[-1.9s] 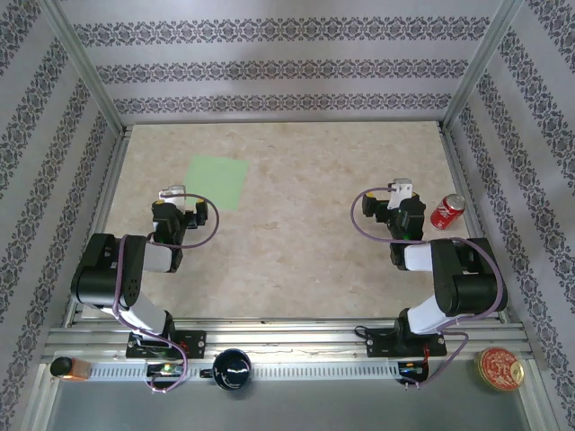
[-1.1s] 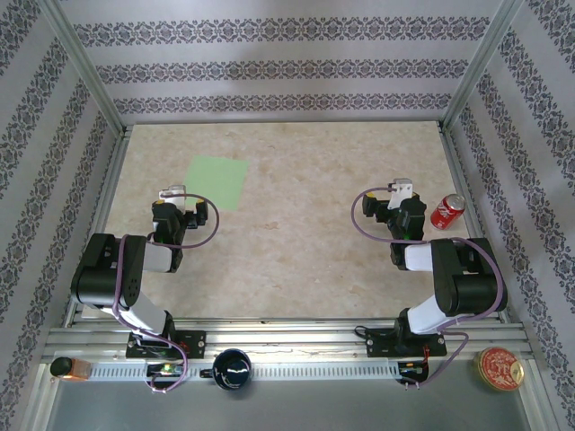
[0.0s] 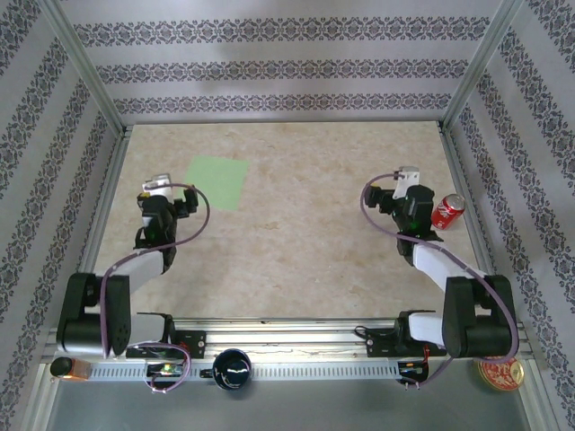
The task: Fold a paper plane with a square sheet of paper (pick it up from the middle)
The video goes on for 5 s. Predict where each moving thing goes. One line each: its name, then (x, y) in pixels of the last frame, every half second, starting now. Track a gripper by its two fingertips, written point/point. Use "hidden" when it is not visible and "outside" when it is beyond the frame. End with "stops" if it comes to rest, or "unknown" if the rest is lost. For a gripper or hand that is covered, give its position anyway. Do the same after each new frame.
green square paper: (215, 182) (215, 182) (215, 182) (217, 184) (255, 203) (268, 214) (268, 216) (268, 216) (268, 216) (264, 222) (261, 229)
robot's left gripper: (154, 191)/(186, 187) (176, 182)/(201, 172) (211, 188)/(231, 179) (216, 197)/(236, 188) (257, 219)/(276, 207) (270, 231)/(291, 216) (250, 195)/(279, 191) (264, 207)/(289, 207) (256, 213)/(281, 215) (251, 223)/(276, 224) (246, 236)/(271, 236)
robot's right gripper: (372, 183)/(403, 184) (360, 180)/(381, 193) (329, 193)/(348, 207) (320, 195)/(339, 209) (323, 203)/(342, 220) (325, 207)/(344, 225) (318, 209)/(337, 225) stops

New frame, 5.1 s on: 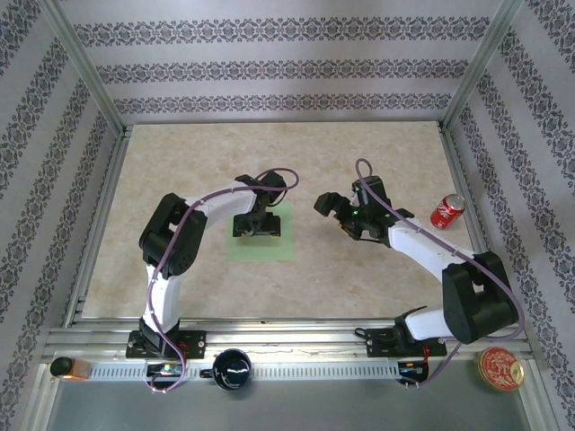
green square paper: (261, 231) (261, 231) (261, 231) (261, 231) (261, 231) (260, 231) (260, 231) (260, 231) (266, 230) (277, 228) (288, 227)
robot's left gripper: (245, 235)/(271, 235) (246, 229)/(272, 226) (248, 227)/(273, 226) (246, 229)/(271, 228) (247, 230)/(272, 229) (247, 230)/(271, 229) (247, 230)/(271, 229) (247, 230)/(270, 229) (250, 229)/(268, 229) (256, 229)/(267, 229) (276, 224)/(286, 221)
robot's right gripper: (317, 207)/(338, 224) (306, 209)/(330, 223) (306, 210)/(329, 225) (307, 210)/(330, 225) (307, 211)/(330, 225) (307, 211)/(330, 226) (307, 212)/(330, 226) (307, 212)/(330, 227) (307, 212)/(330, 227) (310, 206)/(333, 221) (337, 202)/(357, 221)

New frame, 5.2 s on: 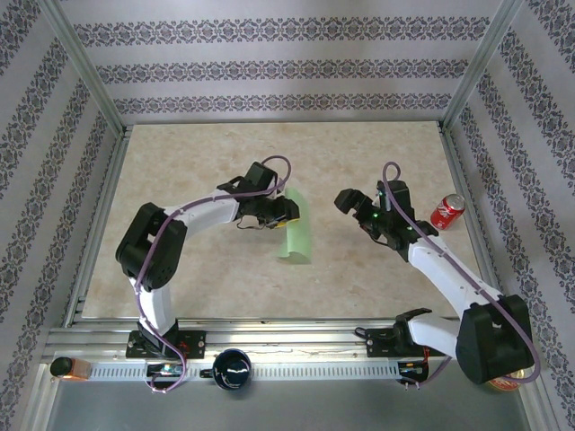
robot's left gripper: (289, 221)/(298, 218) (298, 222)/(305, 218) (287, 232)/(296, 228) (277, 232)/(292, 226) (273, 232)/(286, 228) stops
robot's right gripper: (339, 200)/(359, 218) (330, 201)/(342, 214) (316, 205)/(327, 215) (314, 205)/(325, 216) (312, 209)/(323, 220) (311, 211)/(322, 222) (311, 211)/(322, 222) (311, 213)/(321, 224) (311, 215)/(320, 224) (325, 214)/(333, 223) (327, 219)/(336, 229)

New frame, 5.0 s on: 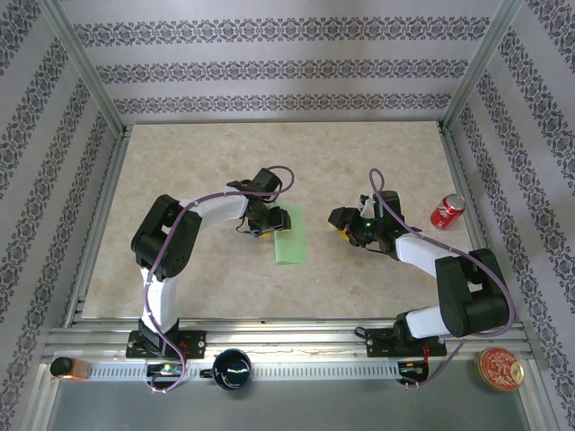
robot's right gripper: (327, 219)/(336, 229) (325, 220)/(334, 230) (317, 221)/(326, 230) (307, 227)/(307, 228) (303, 230)/(304, 230) (324, 221)/(324, 222) (312, 227)/(313, 227) stops

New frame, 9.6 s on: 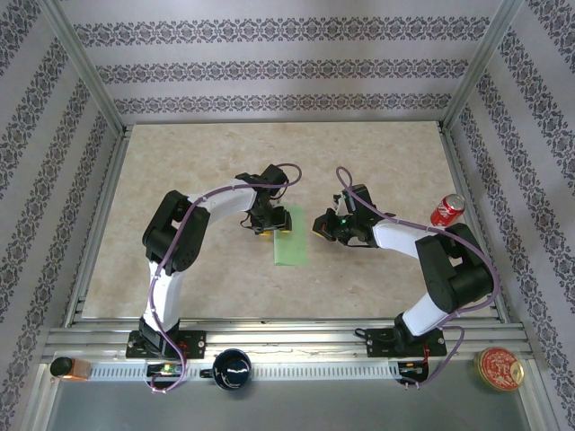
robot's left gripper: (269, 233)/(284, 232) (269, 233)/(285, 232) (269, 233)/(285, 232) (269, 234)/(285, 232) (269, 234)/(285, 231) (269, 234)/(285, 232) (269, 234)/(285, 231) (269, 234)/(285, 232) (269, 234)/(285, 232) (269, 233)/(286, 229) (265, 225)/(273, 223)
robot's right gripper: (312, 229)/(313, 229) (312, 229)/(313, 229) (305, 225)/(305, 225) (309, 230)/(309, 230) (311, 228)/(311, 228) (312, 227)/(312, 227) (308, 228)/(308, 228) (297, 228)/(297, 228) (295, 232)/(296, 233) stops

